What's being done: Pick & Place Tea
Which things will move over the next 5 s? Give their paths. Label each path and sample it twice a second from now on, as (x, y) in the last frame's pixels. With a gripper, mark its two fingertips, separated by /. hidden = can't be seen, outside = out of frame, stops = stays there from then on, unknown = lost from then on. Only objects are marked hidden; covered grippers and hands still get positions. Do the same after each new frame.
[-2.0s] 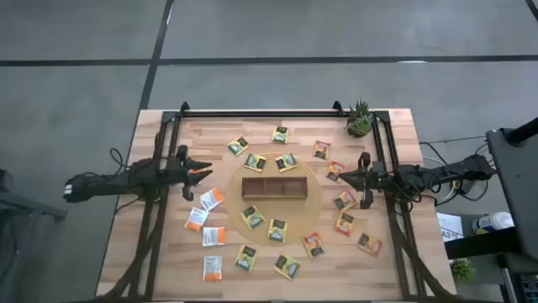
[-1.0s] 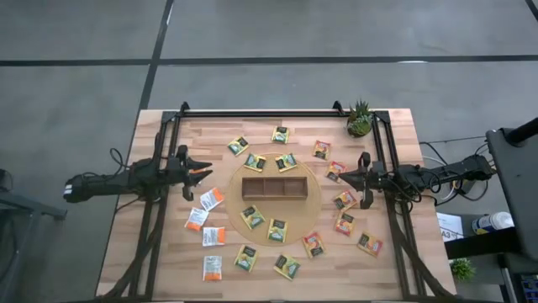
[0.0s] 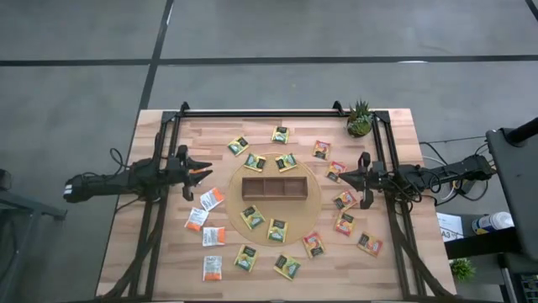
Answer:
robot's right gripper: (338, 175)/(338, 175) (346, 168)/(346, 168) (365, 150)/(365, 150) (382, 134)/(382, 134) (374, 124)/(374, 124) (353, 128)/(354, 128) (335, 134)/(335, 134) (321, 145)/(321, 145) (319, 148)/(319, 148) (326, 155)/(326, 155) (337, 148)/(337, 148)

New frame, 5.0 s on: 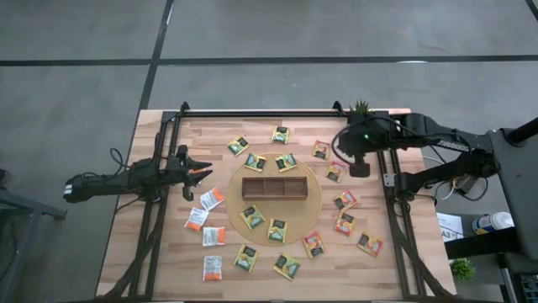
robot's right gripper: (337, 148)/(337, 148) (342, 145)/(342, 145) (344, 146)/(344, 146) (340, 153)/(340, 153) (336, 166)/(336, 166) (341, 170)/(333, 161) (342, 176)/(332, 167) (338, 176)/(328, 167) (341, 176)/(331, 168) (338, 174)/(333, 170) (333, 167)/(333, 166)

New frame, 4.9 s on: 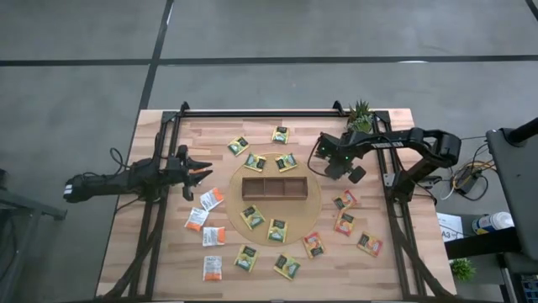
robot's right gripper: (335, 170)/(334, 169) (322, 157)/(321, 155) (302, 157)/(302, 155) (292, 173)/(293, 172) (291, 179)/(292, 179) (291, 179)/(293, 179) (294, 182)/(296, 182) (299, 181)/(300, 181) (297, 180)/(298, 180) (295, 182)/(300, 182) (290, 178)/(300, 178)

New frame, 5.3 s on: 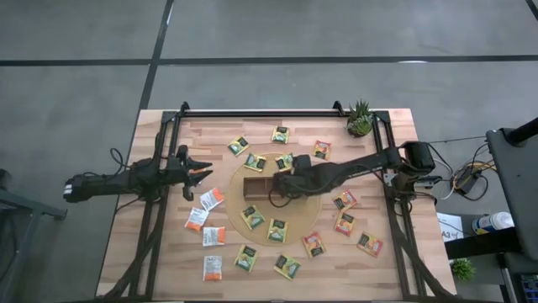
robot's right gripper: (285, 175)/(295, 173) (287, 174)/(292, 165) (294, 171)/(296, 162) (298, 174)/(298, 166) (300, 178)/(300, 170) (299, 180)/(299, 173) stops

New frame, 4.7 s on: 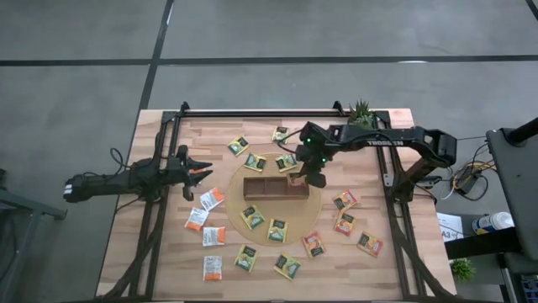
robot's right gripper: (299, 175)/(299, 175) (298, 174)/(298, 174) (299, 174)/(299, 174) (299, 173)/(299, 168) (306, 170)/(307, 163) (319, 161)/(321, 154) (316, 146)/(324, 143) (318, 149)/(327, 148) (318, 151)/(326, 147) (327, 151)/(320, 144) (325, 148)/(317, 143)

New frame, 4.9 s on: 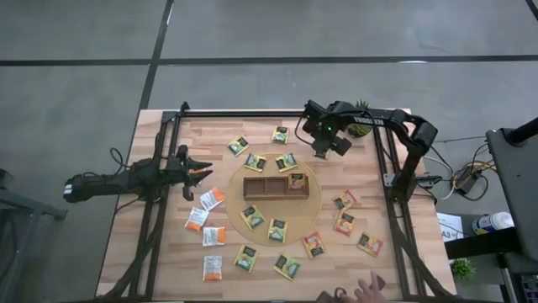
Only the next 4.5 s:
robot's right gripper: (324, 148)/(317, 143) (326, 150)/(318, 145) (325, 152)/(317, 148) (322, 151)/(320, 150) (320, 146)/(320, 146) (321, 142)/(321, 142) (326, 152)/(328, 147) (322, 154)/(332, 146) (326, 158)/(336, 148) (318, 150)/(327, 139)

